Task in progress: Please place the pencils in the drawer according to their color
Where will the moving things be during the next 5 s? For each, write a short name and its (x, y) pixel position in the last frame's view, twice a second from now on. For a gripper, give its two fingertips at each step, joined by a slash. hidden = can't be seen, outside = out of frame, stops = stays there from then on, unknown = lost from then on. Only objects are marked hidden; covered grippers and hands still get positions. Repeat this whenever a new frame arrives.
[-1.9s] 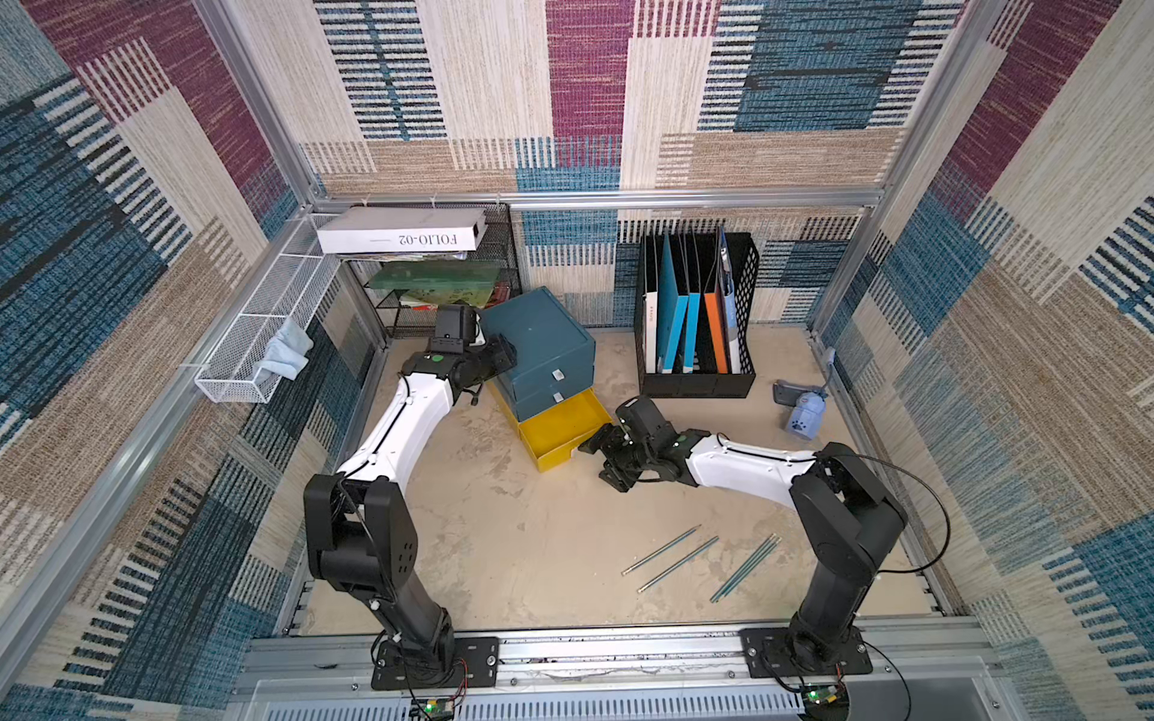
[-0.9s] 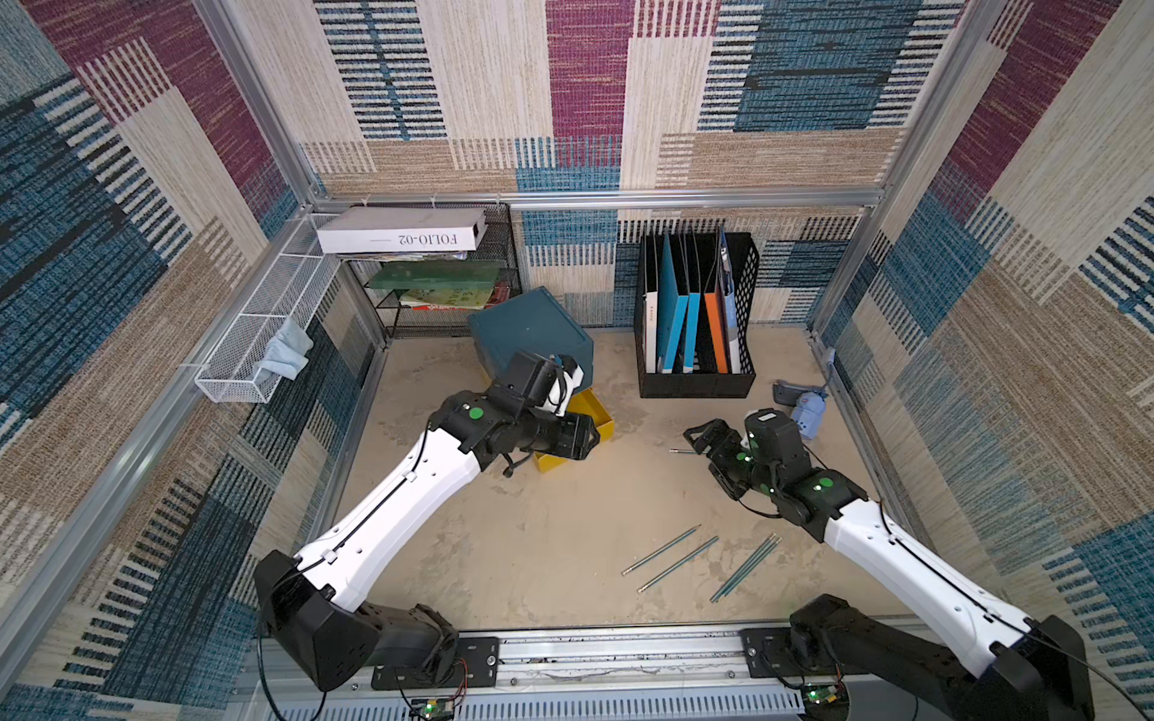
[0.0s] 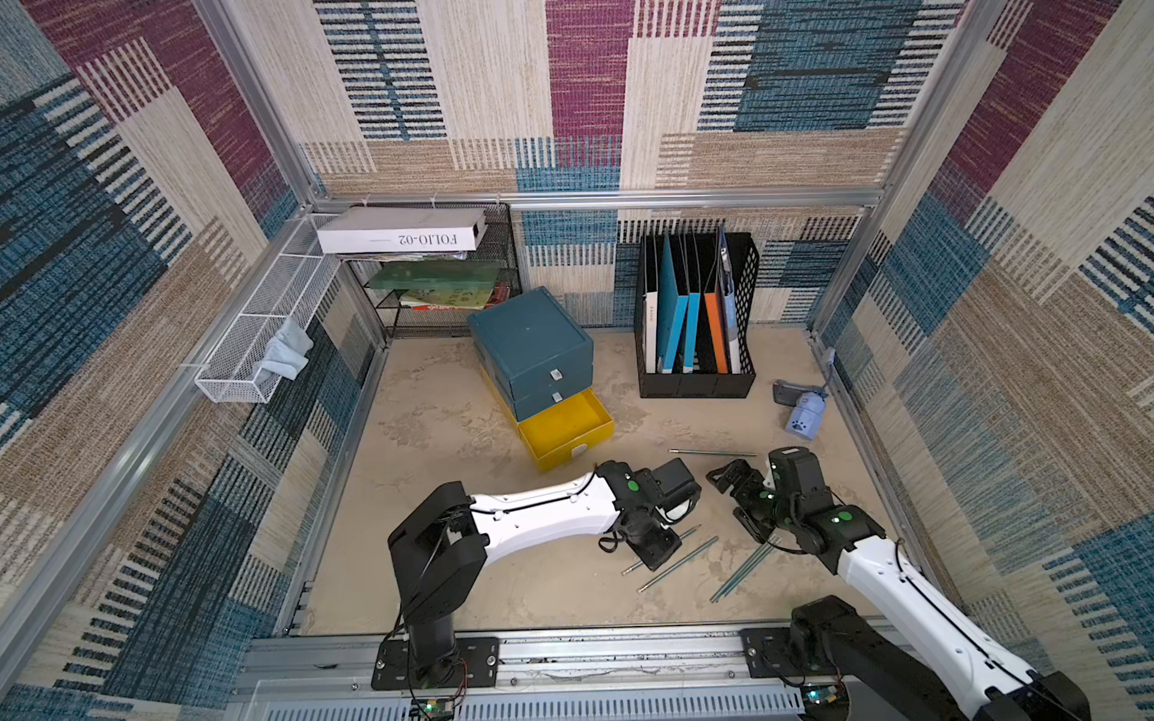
teal pencil: (660, 550) (660, 550) (659, 549) (646, 537) hidden hidden hidden hidden (572, 433) stops
robot's left gripper: (646, 539)/(666, 561) (650, 549)/(664, 566) (645, 554)/(646, 555) (634, 521)/(636, 523) (589, 427)/(591, 429) (561, 417)/(563, 418) (553, 439)/(555, 440) (555, 419)/(577, 431) (625, 469)/(646, 490) (661, 548)/(678, 576) (662, 568)/(672, 586)
robot's right gripper: (709, 475)/(734, 511) (713, 463)/(736, 500) (718, 453)/(740, 491) (721, 443)/(742, 483) (718, 448)/(738, 488) (719, 447)/(737, 487) (719, 445)/(737, 485) (720, 445)/(737, 485) (721, 447)/(742, 486) (727, 448)/(748, 489) (730, 442)/(749, 483)

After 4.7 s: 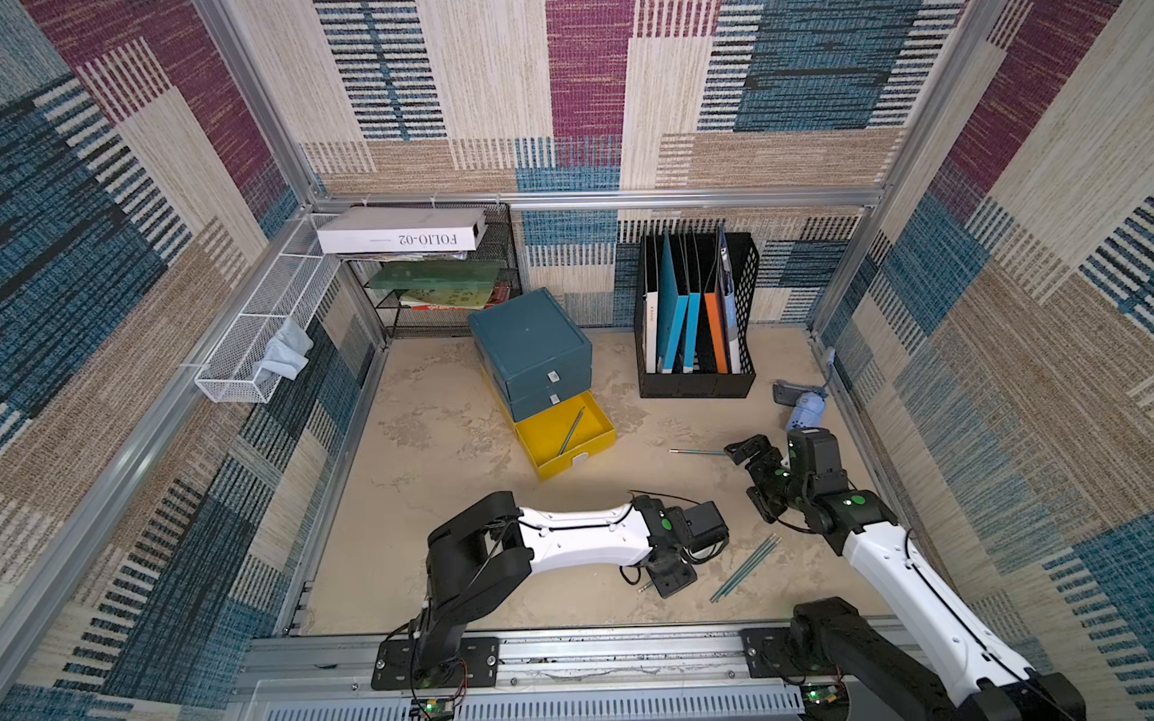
teal pencil: (678, 562) (675, 560) (673, 559) hidden hidden hidden hidden hidden (575, 436) stops
teal pencil: (712, 452) (712, 452) (712, 452) (712, 452) (712, 452) (712, 452) (714, 452) (716, 452) (717, 452) (711, 450) (690, 463)
robot's left gripper: (660, 557)/(676, 584) (666, 576)/(666, 577) (646, 555)/(647, 557) (603, 457)/(606, 458) (569, 414)/(572, 416) (555, 435)/(559, 438) (572, 410)/(592, 424) (673, 435)/(688, 454) (683, 444)/(697, 464) (693, 459)/(695, 463) (683, 470)/(685, 472)
robot's right gripper: (727, 448)/(748, 489) (731, 437)/(750, 479) (732, 434)/(750, 476) (730, 435)/(747, 477) (729, 431)/(745, 473) (727, 432)/(743, 474) (729, 429)/(744, 470) (752, 425)/(767, 468) stops

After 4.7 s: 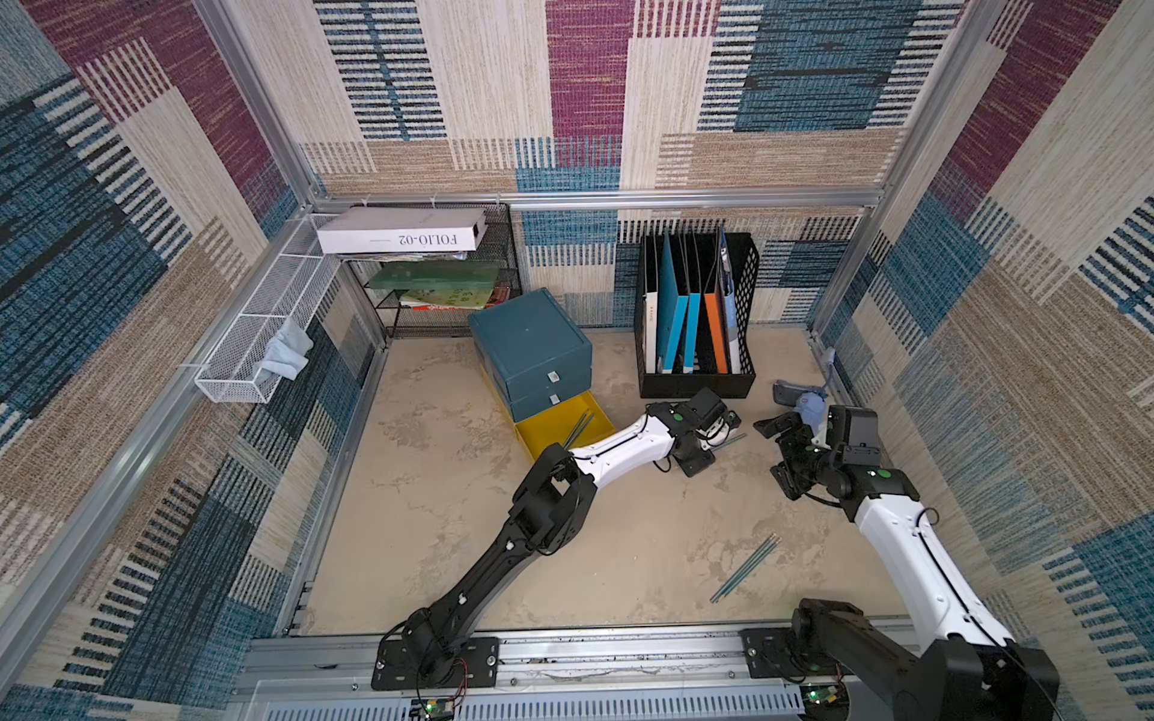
teal pencil: (709, 449) (678, 472) hidden hidden hidden hidden (561, 442) stops
teal pencil: (743, 566) (743, 566) (743, 566) (743, 566) (743, 566) (743, 566) (743, 566) (743, 566) (740, 562) (731, 544) (723, 526)
teal pencil: (747, 570) (747, 570) (747, 570) (747, 570) (747, 570) (747, 570) (747, 570) (747, 570) (743, 565) (733, 548) (722, 530)
robot's left gripper: (692, 462)/(693, 464) (664, 484)/(666, 486) (630, 461)/(632, 463) (563, 434)/(565, 435) (546, 444)/(557, 451) (601, 441)/(625, 459) (712, 534)/(732, 562) (736, 555)/(754, 585) (718, 548)/(733, 575) (669, 506)/(685, 522) (677, 491)/(693, 508)
robot's right gripper: (756, 423)/(771, 467) (757, 424)/(772, 468) (756, 429)/(770, 473) (755, 427)/(768, 470) (753, 428)/(765, 472) (755, 412)/(766, 455) (758, 400)/(771, 443) (767, 381)/(780, 426) (772, 379)/(784, 424) (770, 384)/(783, 429) (767, 394)/(780, 439)

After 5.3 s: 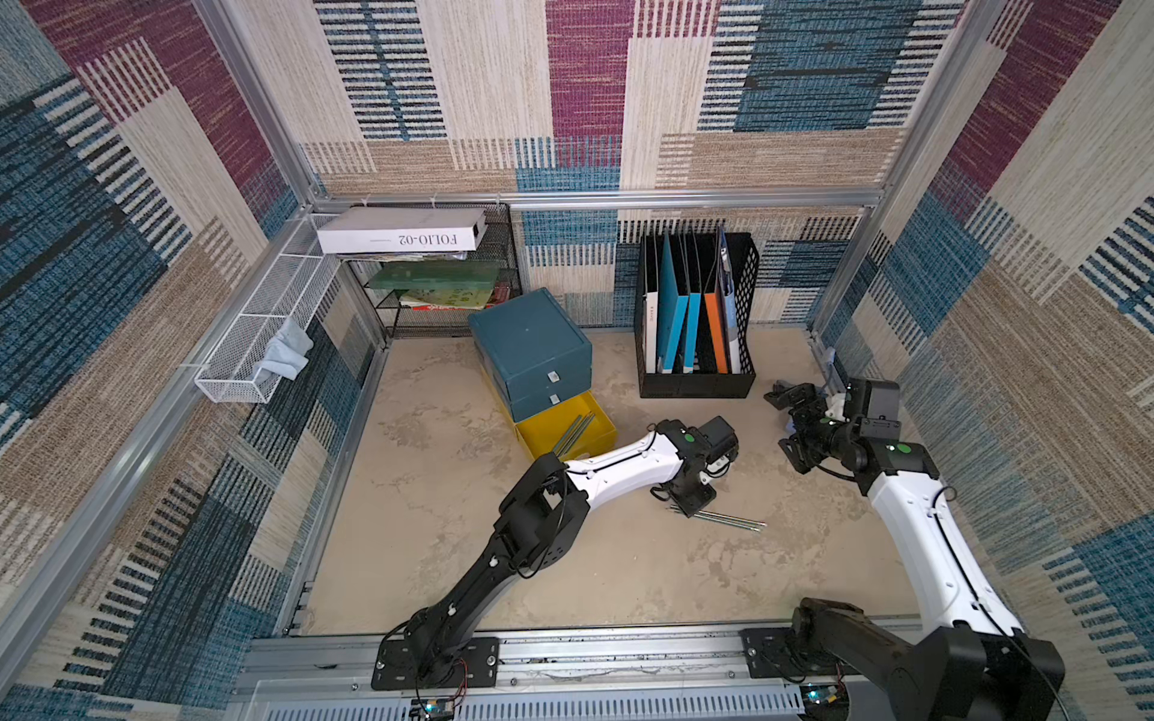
teal pencil: (718, 516) (719, 516) (725, 507) (718, 507) (714, 508) (712, 508) (718, 513) (719, 532) (728, 547) (724, 539) (693, 502)
teal pencil: (716, 519) (716, 519) (721, 508) (728, 512) (726, 513) (727, 514) (724, 521) (745, 564) (749, 600) (750, 615) (750, 615)
robot's left gripper: (682, 494)/(697, 512) (681, 503)/(694, 519) (694, 495)/(705, 509) (680, 504)/(691, 519) (685, 489)/(698, 506) (687, 491)/(700, 508) (687, 495)/(699, 511) (679, 500)/(692, 517) (696, 544)/(707, 565) (705, 543)/(707, 546) (673, 515)/(674, 517)
robot's right gripper: (767, 395)/(780, 440) (766, 401)/(779, 446) (764, 414)/(777, 458) (765, 415)/(777, 459) (764, 416)/(777, 461) (764, 416)/(778, 460) (764, 418)/(778, 462) (763, 420)/(778, 464) (760, 446)/(778, 490) (761, 442)/(779, 486) (763, 424)/(780, 468)

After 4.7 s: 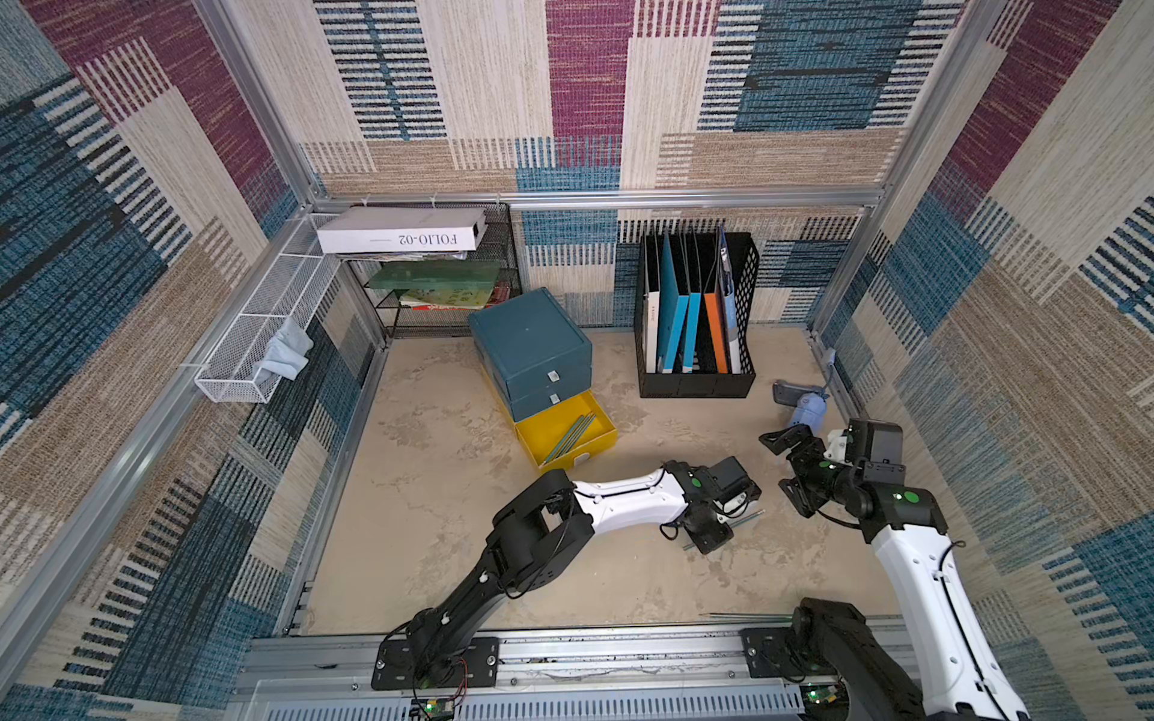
teal pencil: (719, 530) (676, 483) hidden hidden hidden hidden hidden (548, 434) stops
robot's left gripper: (704, 539)/(705, 542) (667, 498)/(669, 500) (595, 430)/(597, 431) (556, 432)/(558, 433) (545, 433)/(565, 446) (568, 421)/(592, 437) (577, 441)/(600, 458) (703, 565)/(716, 599) (725, 587)/(734, 622) (724, 590)/(732, 622) (716, 590)/(723, 620)
robot's right gripper: (762, 437)/(780, 481) (763, 423)/(779, 467) (760, 423)/(775, 467) (757, 423)/(769, 467) (756, 419)/(768, 463) (756, 418)/(769, 461) (757, 421)/(770, 463) (759, 413)/(776, 456) (764, 407)/(782, 450) (767, 393)/(785, 436) (766, 392)/(785, 435)

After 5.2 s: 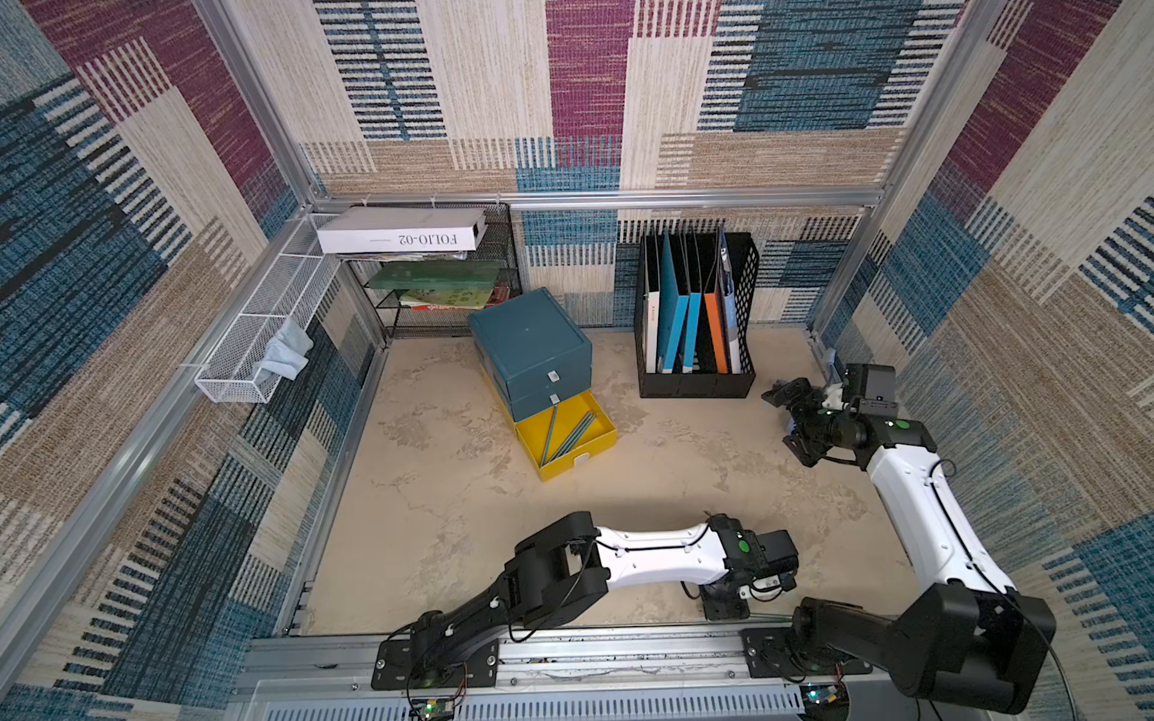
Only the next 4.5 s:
yellow drawer: (563, 433) (563, 433) (563, 433) (563, 433) (563, 433) (563, 433) (565, 434) (566, 434) (557, 422) (548, 410)
teal pencil: (750, 615) (749, 589) (727, 559) hidden hidden hidden hidden (563, 440) hidden hidden
robot's left gripper: (715, 591)/(722, 619) (711, 592)/(714, 599) (705, 585)/(706, 588) (644, 528)/(646, 530) (584, 445)/(586, 446) (550, 442)/(552, 444) (538, 445)/(556, 457) (532, 359)/(580, 375) (486, 339)/(533, 344) (490, 340)/(535, 343)
robot's right gripper: (765, 395)/(784, 437) (767, 393)/(785, 435) (771, 379)/(789, 422) (773, 370)/(788, 413) (766, 381)/(779, 424) (708, 405)/(723, 445) (660, 418)/(679, 455) (625, 436)/(639, 461) (596, 450)/(597, 451) (574, 431)/(575, 432)

